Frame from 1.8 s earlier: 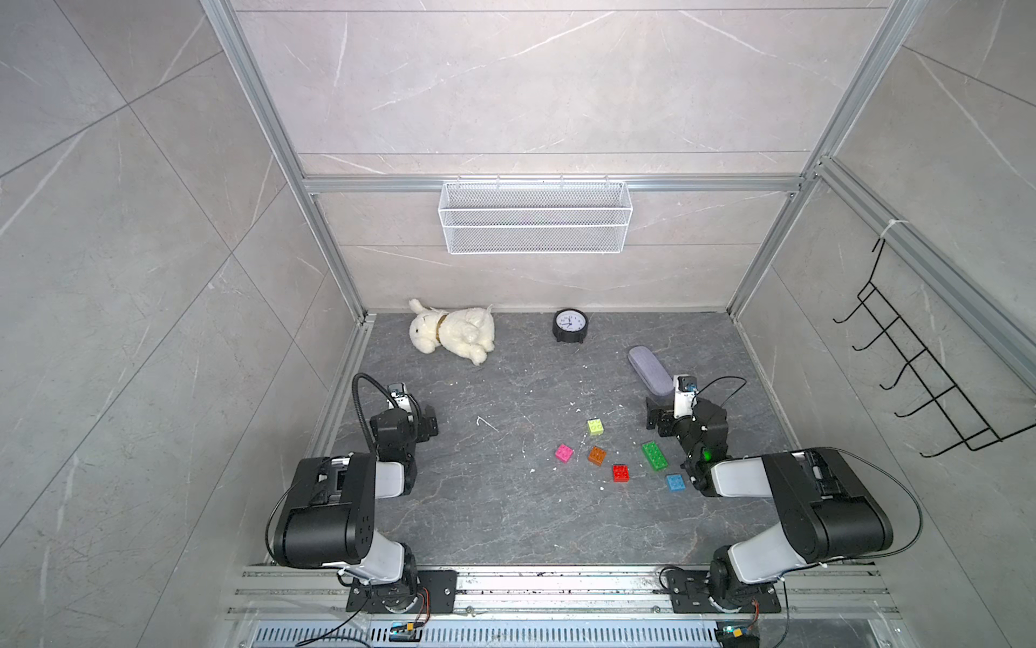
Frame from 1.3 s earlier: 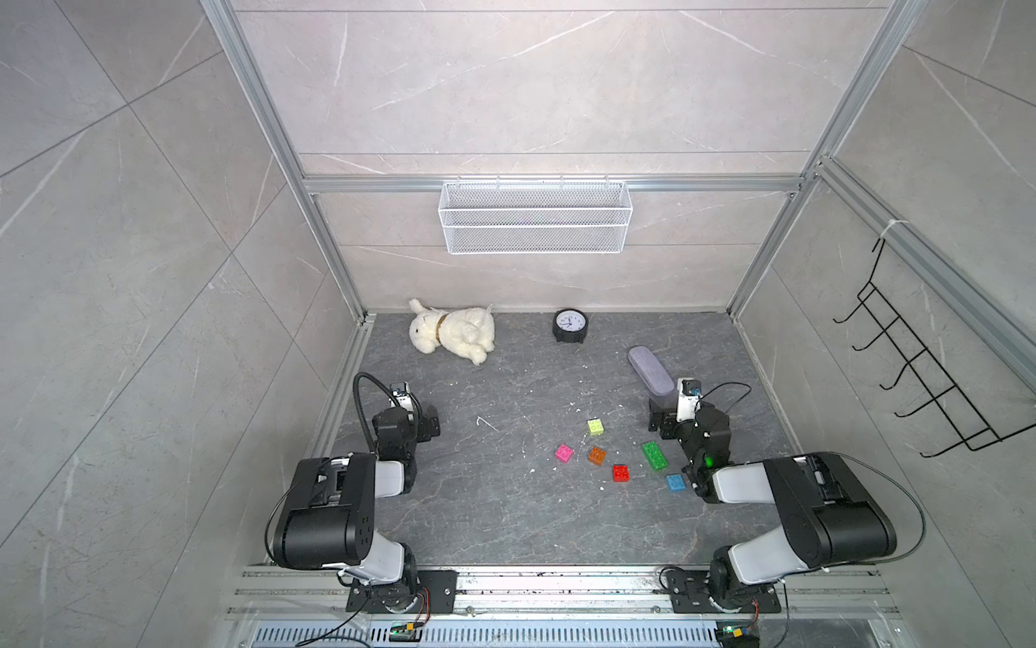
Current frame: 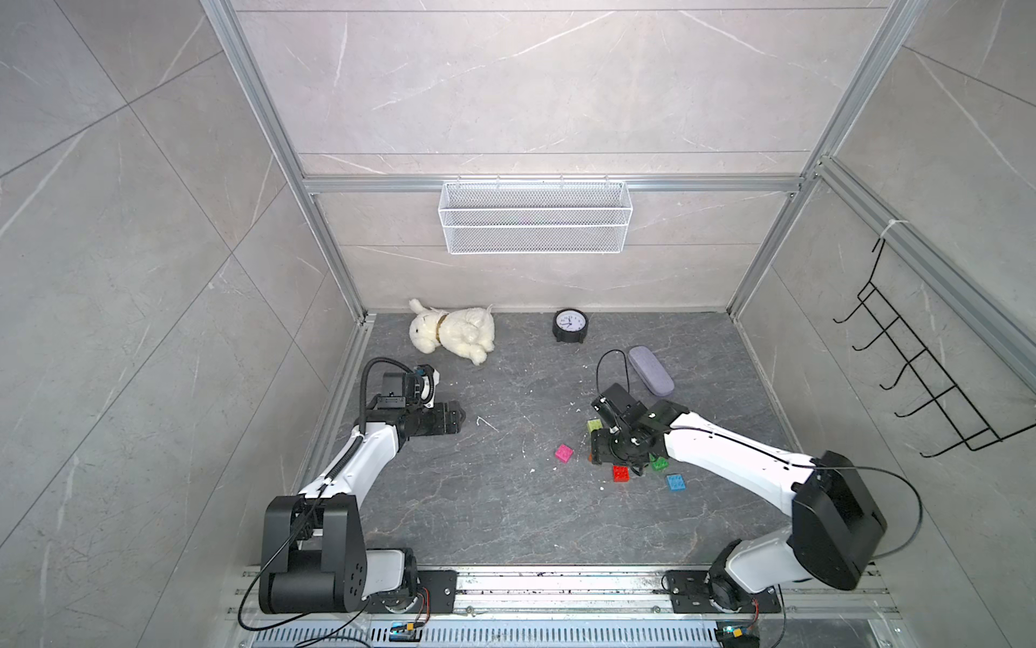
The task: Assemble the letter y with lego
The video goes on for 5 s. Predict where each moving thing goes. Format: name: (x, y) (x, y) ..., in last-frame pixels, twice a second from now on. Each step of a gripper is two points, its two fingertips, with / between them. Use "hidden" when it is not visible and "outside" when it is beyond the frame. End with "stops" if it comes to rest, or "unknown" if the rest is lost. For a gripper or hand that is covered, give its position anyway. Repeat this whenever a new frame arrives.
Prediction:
orange lego brick: (597, 455) (597, 455) (596, 456) hidden hidden hidden hidden hidden hidden (557, 465) (557, 465)
pink lego brick: (563, 452) (563, 452) (563, 452) (563, 452) (563, 452) hidden hidden hidden hidden (552, 433) (552, 433)
robot's right gripper: (594, 454)/(622, 456) (586, 453)/(610, 458) (585, 451)/(604, 456) (585, 456)/(600, 459) (569, 465)/(584, 466) (543, 443)/(557, 444) (547, 460)/(562, 460) (548, 470)/(566, 469) (560, 451)/(581, 451) (610, 470)/(632, 470) (612, 472)/(634, 472)

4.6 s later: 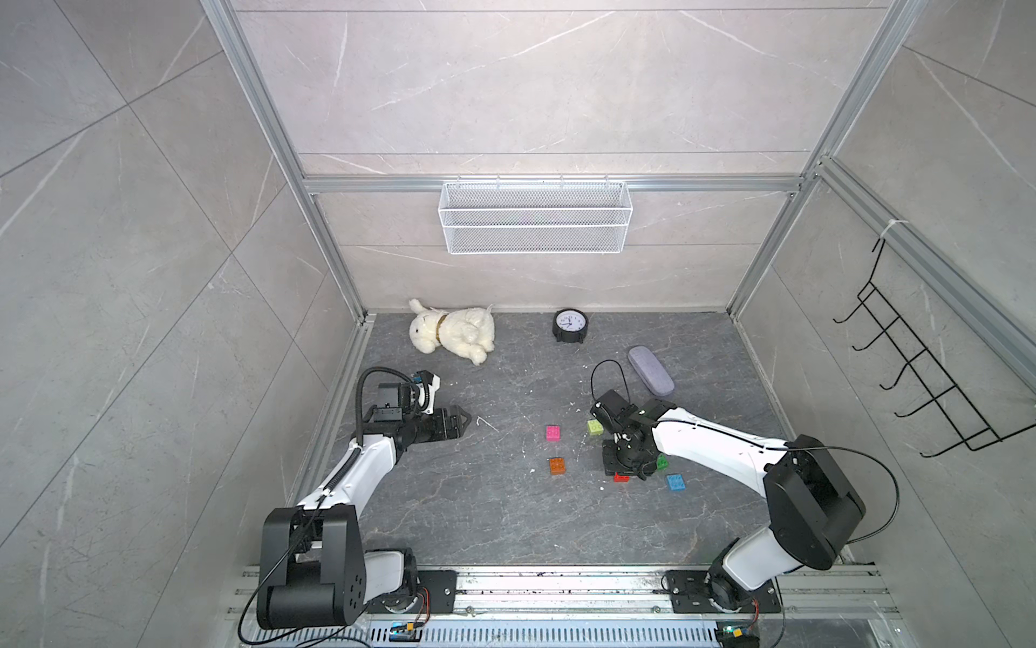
robot's left gripper: (440, 422)/(470, 418) (440, 422)/(470, 418) (440, 422)/(470, 418) (436, 421)/(467, 417) (418, 418)/(450, 413) stops
robot's right gripper: (611, 469)/(632, 469) (612, 472)/(632, 472) (612, 473)/(627, 472) (597, 459)/(609, 451) (577, 466)/(577, 452) (563, 468)/(561, 455) stops

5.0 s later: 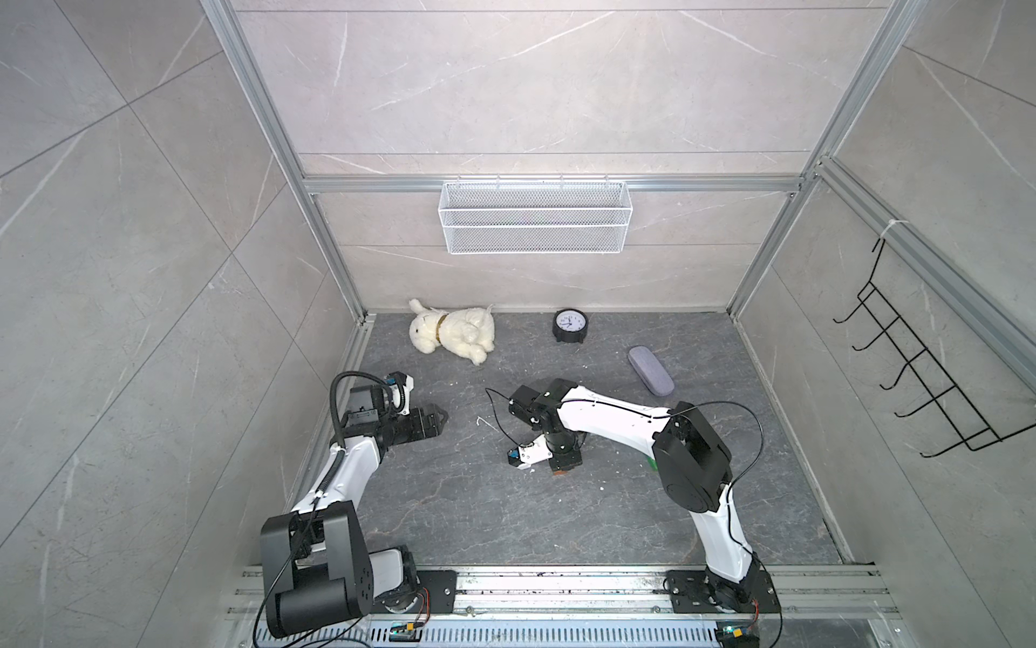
orange lego brick: (560, 467) (569, 467) (577, 467) (586, 467) stops
robot's left gripper: (415, 423)/(447, 415) (416, 422)/(447, 415) (417, 422)/(447, 415) (418, 423)/(448, 416) (420, 424)/(449, 415) (428, 424)/(455, 415) (433, 424)/(461, 416) (434, 424)/(461, 416) (442, 424)/(469, 417) stops
robot's right gripper: (568, 468)/(565, 456) (581, 468)/(578, 455) (596, 470)/(594, 458) (594, 473)/(592, 456) (586, 450)/(592, 432) (627, 440)/(645, 436) (663, 460)/(684, 466) (659, 464)/(680, 472) (646, 462)/(668, 468) (625, 436)/(646, 440) (615, 430)/(635, 431)

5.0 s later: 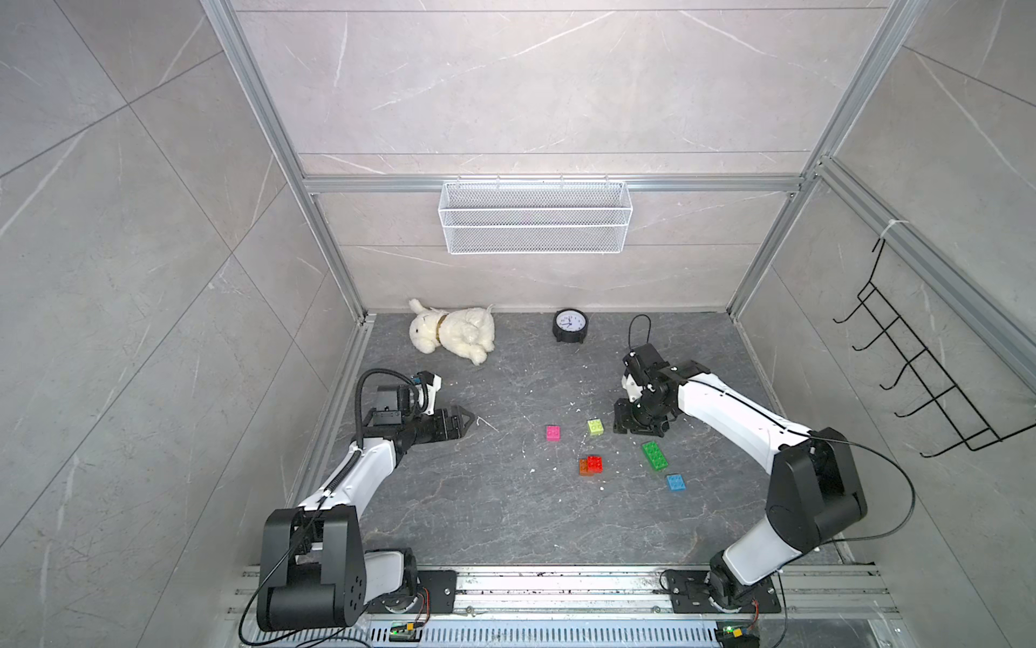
pink lego brick: (552, 433) (552, 433) (552, 433) (552, 433) (553, 435) (555, 442) (563, 467) stops
robot's right gripper: (615, 430)/(635, 431) (605, 430)/(626, 429) (591, 435)/(611, 431) (551, 438)/(573, 435) (538, 430)/(556, 428) (549, 440)/(562, 438) (557, 464)/(571, 463) (551, 460)/(571, 459) (562, 447)/(580, 433) (575, 458)/(580, 436) (584, 467)/(583, 444)

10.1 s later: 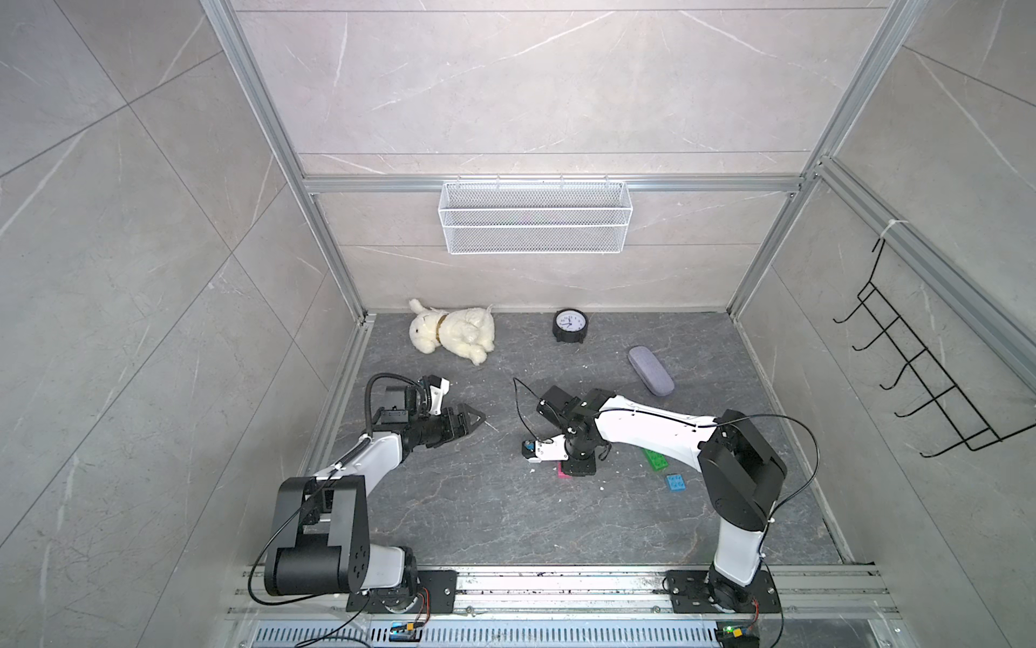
pink lego brick: (562, 470) (564, 470) (564, 468) (560, 465) (554, 461) (551, 460) (530, 453) (514, 448) (506, 447) (497, 446) (494, 446)
robot's left gripper: (462, 427)/(484, 417) (462, 427)/(484, 417) (460, 429)/(483, 419) (457, 429)/(481, 419) (453, 429)/(478, 419) (451, 429)/(476, 419) (440, 423)/(465, 412) (431, 421)/(456, 408) (431, 421)/(456, 408) (432, 421)/(457, 408) (453, 423)/(477, 413)
robot's right gripper: (573, 473)/(572, 460) (575, 473)/(574, 460) (573, 472)/(573, 459) (570, 469)/(571, 457) (562, 463)/(563, 450) (561, 462)/(563, 450) (545, 458)/(547, 446) (517, 452)/(520, 440) (506, 452)/(509, 441) (504, 455)/(509, 437) (591, 423)/(608, 416)

